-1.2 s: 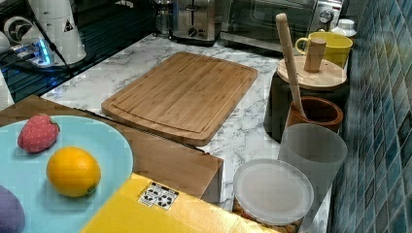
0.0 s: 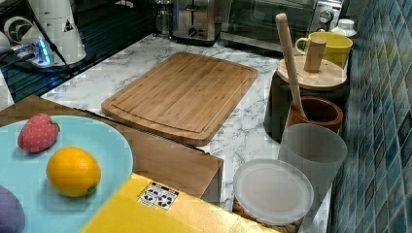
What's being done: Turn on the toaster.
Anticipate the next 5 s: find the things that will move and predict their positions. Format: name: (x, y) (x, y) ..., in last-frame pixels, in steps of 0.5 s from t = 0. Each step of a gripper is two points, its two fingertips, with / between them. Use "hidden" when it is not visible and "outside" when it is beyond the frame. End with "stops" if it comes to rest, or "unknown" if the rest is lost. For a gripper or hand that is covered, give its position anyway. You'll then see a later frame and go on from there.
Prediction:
black toaster lever: (191, 8) (191, 8) (191, 8) (191, 8) (191, 8) (191, 8) (191, 9) (191, 10) (191, 12) (191, 14) (191, 18)
robot gripper: outside outside outside outside outside outside (190, 6)/(194, 6) (190, 7)/(194, 7) (190, 9)/(194, 9) (190, 11)/(194, 11) (190, 15)/(194, 15)

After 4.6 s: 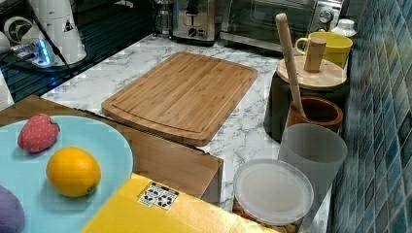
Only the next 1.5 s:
black toaster lever: (191, 14) (191, 19) (191, 24) (191, 24)
robot gripper: (190, 12)/(194, 12) (190, 16)/(194, 16) (190, 21)/(194, 21) (190, 22)/(194, 22)

